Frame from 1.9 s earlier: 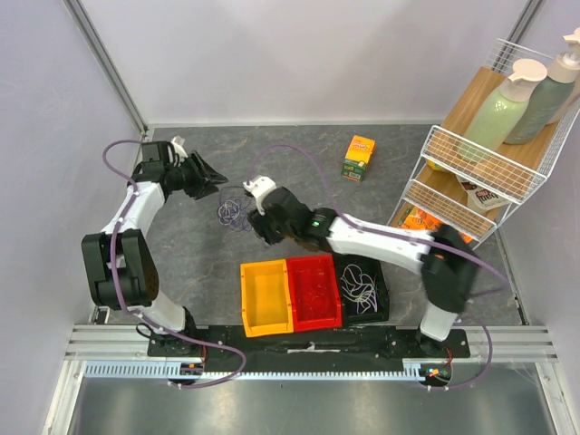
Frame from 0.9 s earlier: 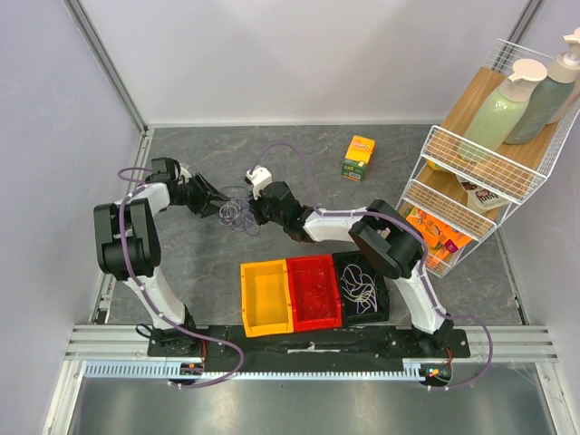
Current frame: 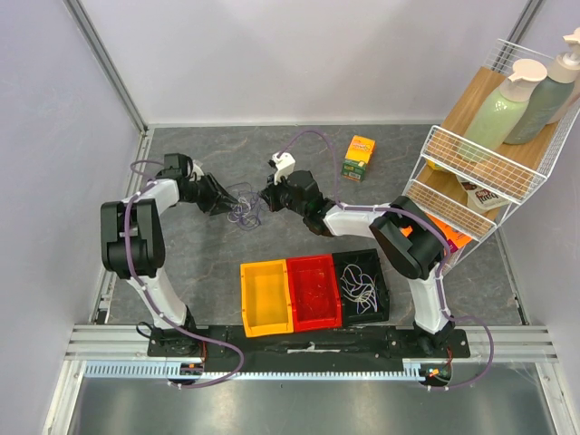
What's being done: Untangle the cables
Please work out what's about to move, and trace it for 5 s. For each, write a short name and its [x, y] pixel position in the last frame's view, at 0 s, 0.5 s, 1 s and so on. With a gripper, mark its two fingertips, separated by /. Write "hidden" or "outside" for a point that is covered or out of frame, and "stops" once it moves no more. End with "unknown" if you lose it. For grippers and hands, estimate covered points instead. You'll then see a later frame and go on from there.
white cable: [241, 208] [241, 209] [241, 210] [241, 211] [242, 211] [218, 192] [145, 146] [168, 141] [258, 195] [335, 266] [359, 282]
thin dark cable: [245, 206] [245, 206] [246, 206] [246, 206] [246, 206] [251, 201] [261, 205] [266, 208] stops
short purple cable: [246, 212] [246, 212] [246, 212] [246, 212] [246, 212] [248, 206] [258, 208] [264, 210] [264, 210] hidden [264, 210]
long purple cable: [249, 207] [250, 207] [251, 207] [251, 207] [251, 207] [262, 202] [272, 202] stops
robot's left gripper: [233, 208]/[237, 202] [234, 196]/[240, 192] [236, 203]/[243, 198] [238, 203]/[239, 203] [240, 206]/[240, 206] [200, 187]/[200, 187] [146, 152]/[146, 152] [139, 131]/[139, 131] [244, 195]/[244, 195] [334, 262]/[334, 262] [359, 270]/[359, 270]
robot's right gripper: [261, 193]/[261, 193] [261, 193]/[261, 193] [262, 193]/[262, 193] [262, 192]/[262, 192] [262, 194]/[262, 194] [286, 187]/[286, 187] [300, 185]/[300, 185] [294, 186]/[297, 185] [294, 175]/[317, 167] [333, 166]/[362, 157] [346, 157]/[377, 149]

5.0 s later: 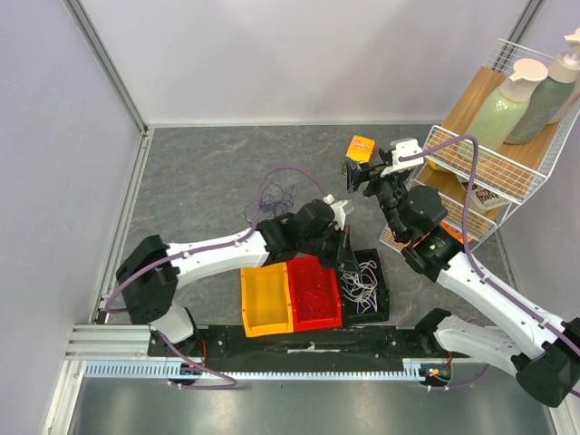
thin dark cable: [266, 208] [266, 208] [266, 208] [266, 208] [266, 208] [262, 207] [230, 200] [148, 202] [135, 183] [212, 209] [246, 214]
short purple cable: [264, 210] [264, 210] [264, 210] [264, 210] [265, 211] [264, 211] [246, 208] [208, 238] [187, 265] stops
long purple cable: [275, 203] [275, 203] [275, 203] [274, 206] [275, 206] [273, 204] [270, 198] [281, 195] [293, 197] stops
robot's left gripper: [360, 271]/[360, 271] [353, 279]/[360, 280] [300, 247]/[313, 247] [246, 204]/[259, 197] [253, 211]/[262, 207] [257, 218]/[257, 218] [211, 191]/[211, 191] [96, 192]/[96, 192] [118, 163]/[118, 163] [209, 177]/[209, 177] [231, 195]/[231, 195]
robot's right gripper: [346, 157]/[376, 149] [341, 159]/[371, 151] [313, 173]/[339, 161] [278, 196]/[298, 185] [281, 194]/[296, 188] [286, 193]/[292, 191] [295, 183]/[295, 183] [306, 182]/[306, 182] stops

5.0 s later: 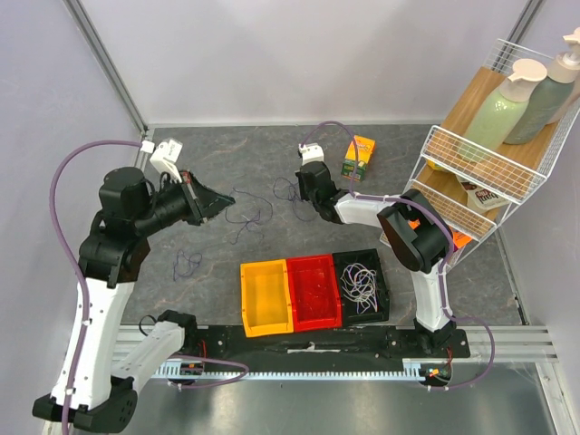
thin dark cable: [248, 215] [257, 239] [261, 275] [262, 284] [266, 286] [266, 287] [266, 289] stops
long purple cable: [293, 197] [293, 197] [293, 197] [293, 197] [293, 197] [293, 197] [293, 197] [293, 197] [289, 198] [272, 209] [262, 213]
robot's left gripper: [234, 199]/[234, 199] [242, 223]/[242, 223] [249, 256]/[249, 256] [244, 259]/[244, 259] [260, 282]/[260, 282] [260, 292]/[260, 292] [258, 302]/[258, 302] [264, 293]/[267, 292] [249, 280]/[267, 272] [243, 221]/[264, 213] [234, 209]/[249, 198]
robot's right gripper: [306, 183]/[306, 183] [306, 183]/[306, 183] [306, 183]/[306, 183] [305, 184]/[305, 184] [305, 184]/[305, 184] [305, 184]/[305, 184] [304, 184]/[304, 184] [304, 184]/[304, 184] [299, 185]/[299, 185] [275, 196]/[275, 196] [266, 194]/[266, 194]

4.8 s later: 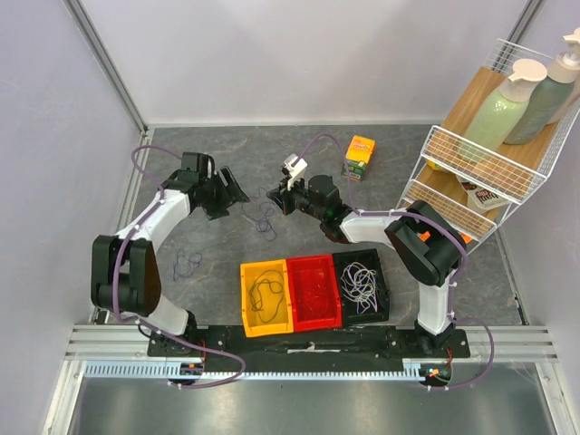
long purple cable: [262, 213] [261, 214] [265, 206] [251, 197] [242, 202] [235, 205] [228, 207] [240, 213] [258, 218] [267, 226] [253, 232]
robot's left gripper: [230, 212]/[248, 200] [239, 211]/[248, 206] [220, 187]/[220, 187] [229, 210]/[241, 206] [223, 198]/[236, 195] [223, 197]/[223, 197] [190, 191]/[190, 191] [196, 197]/[196, 197] [187, 194]/[187, 194] [226, 215]/[245, 217] [243, 219]/[262, 226]
robot's right gripper: [267, 195]/[267, 195] [267, 196]/[267, 196] [276, 183]/[276, 183] [253, 174]/[253, 174] [245, 183]/[245, 183] [251, 187]/[251, 187] [267, 178]/[267, 178] [275, 178]/[275, 178] [294, 183]/[294, 183] [259, 211]/[259, 211] [259, 218]/[259, 218]

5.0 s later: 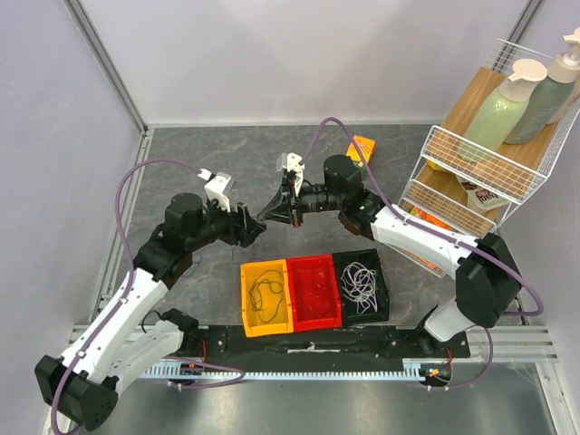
long purple cable: [251, 232] [263, 228] [264, 230] [255, 221] [256, 220] [253, 217] [256, 222] [255, 206] [255, 239] [261, 271] [263, 281]
robot's left gripper: [246, 218]/[264, 225] [235, 205]/[254, 210] [243, 202]/[257, 207] [229, 217]/[243, 223] [237, 217]/[252, 218] [254, 221]/[255, 221] [256, 224]/[256, 224] [232, 189]/[232, 189] [248, 224]/[248, 224] [258, 271]/[258, 271] [257, 286]/[257, 286]
robot's right gripper: [258, 218]/[258, 218] [259, 218]/[259, 218] [257, 216]/[257, 216] [256, 200]/[256, 200] [254, 195]/[254, 195] [252, 198]/[252, 198] [271, 182]/[271, 182] [275, 195]/[294, 182] [286, 196]/[305, 185] stops

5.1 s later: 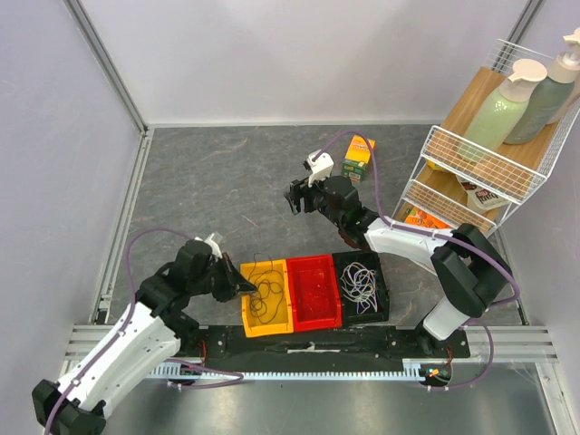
long purple cable: [264, 282] [267, 284] [268, 285] [268, 284] [268, 284] [269, 285] [275, 291] [286, 297] stops
robot's left gripper: [256, 289]/[256, 289] [255, 300]/[255, 299] [251, 292]/[267, 287] [264, 254]/[287, 256] [283, 241]/[304, 244] [289, 258]/[289, 258] [269, 296]/[269, 296] [270, 284]/[288, 286] [281, 304]/[293, 310] [284, 312]/[287, 313] [268, 298]/[268, 298]

